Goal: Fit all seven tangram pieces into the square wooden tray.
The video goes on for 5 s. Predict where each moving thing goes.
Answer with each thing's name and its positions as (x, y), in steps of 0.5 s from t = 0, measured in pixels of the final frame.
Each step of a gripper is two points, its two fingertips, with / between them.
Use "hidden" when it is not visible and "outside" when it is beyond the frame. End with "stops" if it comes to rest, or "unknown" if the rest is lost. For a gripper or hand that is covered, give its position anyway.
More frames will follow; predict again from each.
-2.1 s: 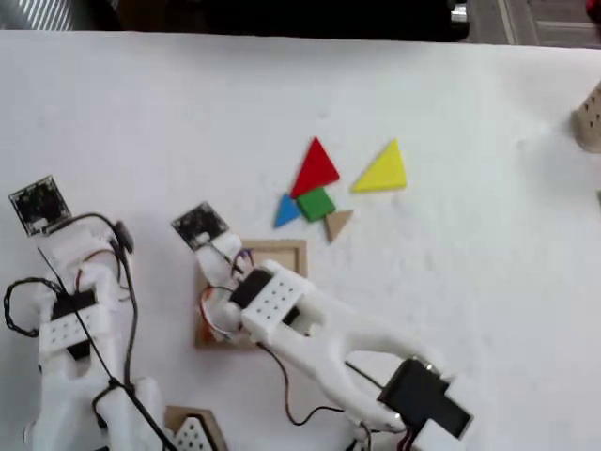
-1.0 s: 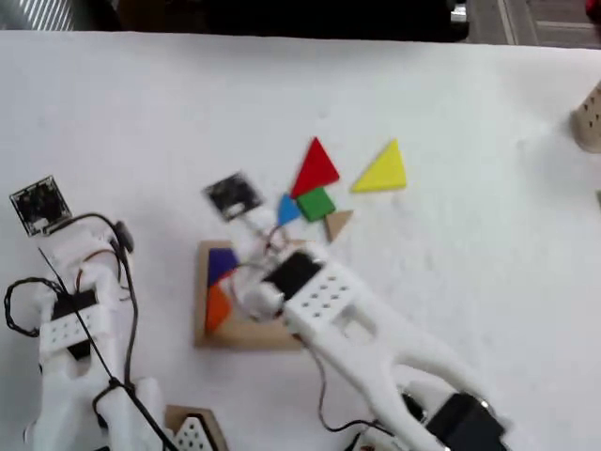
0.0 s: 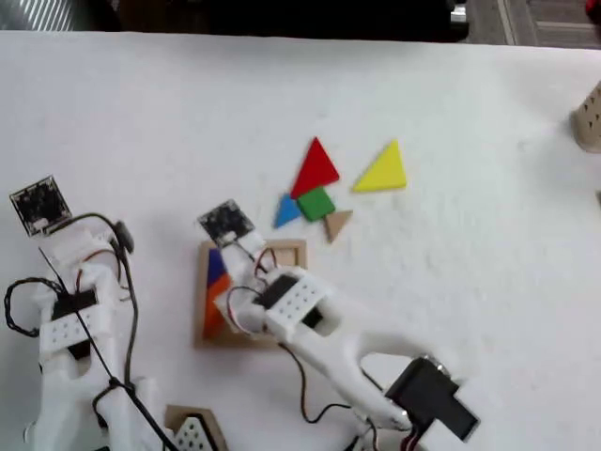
small tan triangle: (336, 224) (336, 224) (336, 224) (336, 224) (336, 224) (336, 224) (336, 224) (336, 224) (339, 224) (341, 224) (345, 233)
left gripper: (96, 257)/(105, 252) (96, 257)/(105, 252) (105, 255)/(116, 251) (119, 252)/(130, 249) (104, 253)/(116, 250) (102, 252)/(114, 249) (102, 249)/(113, 246) stops
right gripper: (224, 302)/(231, 294) (228, 299)/(236, 291) (318, 258)/(327, 254) (403, 235)/(414, 235) (388, 228)/(401, 227) (342, 206)/(363, 200) (334, 211)/(358, 206) (326, 217)/(352, 211) (328, 215)/(353, 210) (336, 213)/(362, 208) (336, 221)/(361, 215)

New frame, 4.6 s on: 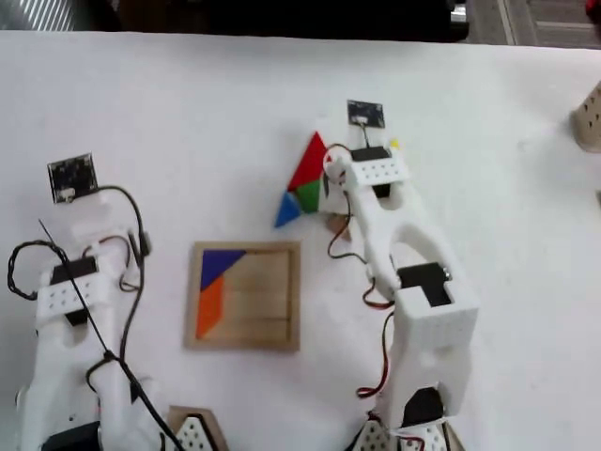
small tan triangle: (342, 225) (346, 235) (347, 241) (347, 241) (348, 241) (349, 240) (346, 241) (322, 250) (292, 260) (267, 272) (265, 274)
right gripper: (338, 212)/(363, 208) (336, 224)/(360, 216) (334, 237)/(358, 227) (332, 242)/(356, 232) (333, 242)/(355, 232) (335, 241)/(356, 231) (333, 241)/(353, 233) (308, 253)/(328, 243) (280, 267)/(298, 255) (255, 282)/(273, 266) (274, 282)/(290, 270)

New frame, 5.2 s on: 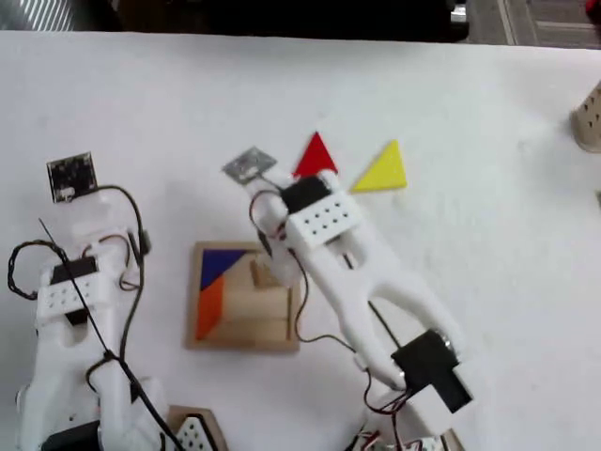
small tan triangle: (265, 274) (265, 277) (263, 271) (264, 263) hidden (268, 257) stops
right gripper: (287, 281)/(300, 272) (282, 296)/(292, 288) (280, 288)/(289, 282) (272, 289)/(281, 282) (267, 286)/(277, 279) (266, 278)/(275, 272) (305, 257)/(317, 252) (342, 240)/(358, 235) (322, 229)/(343, 223) (298, 201)/(323, 196) (290, 202)/(317, 195)

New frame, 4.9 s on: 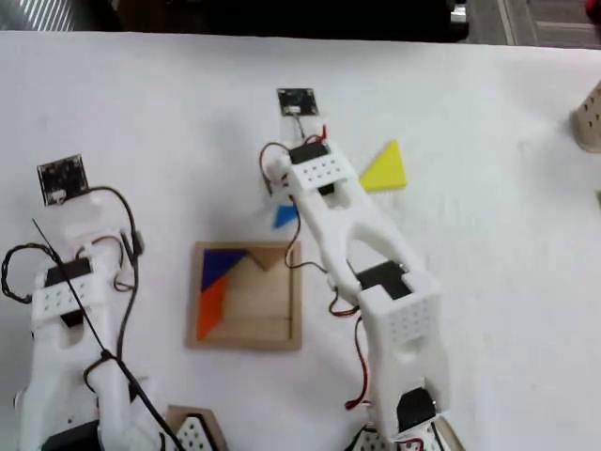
green square: hidden hidden hidden hidden (301, 186) (301, 186) hidden hidden hidden (303, 174) (302, 185)
right gripper: (291, 199)/(317, 193) (285, 212)/(314, 203) (283, 205)/(314, 194) (283, 197)/(316, 186) (285, 188)/(318, 177) (294, 189)/(322, 179) (297, 191)/(322, 178) (300, 180)/(326, 170) (312, 167)/(337, 155) (323, 154)/(349, 139) (322, 157)/(347, 141)

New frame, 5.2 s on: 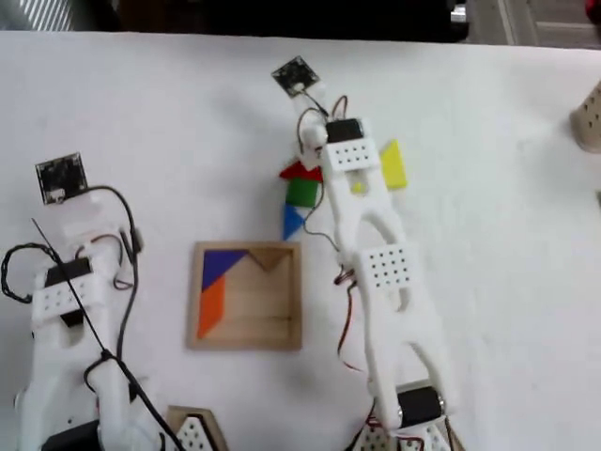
green square: (301, 193) (302, 209) (302, 209) (302, 209) hidden hidden hidden (305, 209) hidden hidden (311, 211)
large red triangle: (313, 170) (332, 190) stops
right gripper: (318, 162)/(344, 146) (323, 184)/(347, 167) (323, 186)/(347, 169) (311, 202)/(337, 187) (298, 215)/(322, 195) (297, 217)/(321, 197) (300, 217)/(325, 197) (310, 218)/(334, 200) (303, 218)/(330, 202) stops

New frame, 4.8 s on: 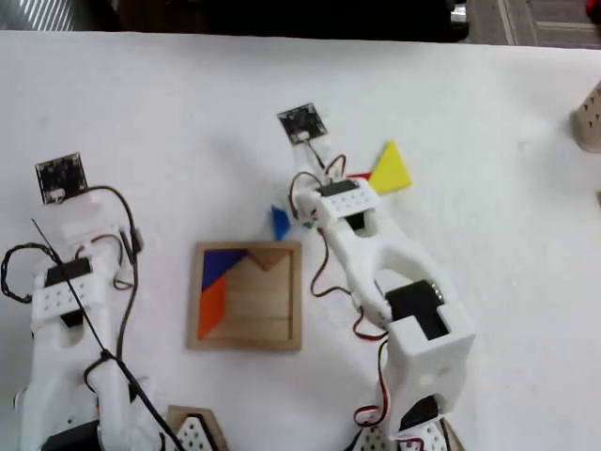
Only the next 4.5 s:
green square: (311, 211) (311, 211) (314, 214) (331, 238) (348, 263) (348, 263) hidden hidden hidden hidden
right gripper: (300, 218)/(326, 204) (300, 218)/(326, 204) (303, 218)/(329, 205) (322, 235)/(347, 223) (341, 253)/(365, 241) (337, 270)/(363, 258) (334, 276)/(360, 263) (339, 271)/(364, 256) (343, 265)/(369, 251) (348, 260)/(373, 246)

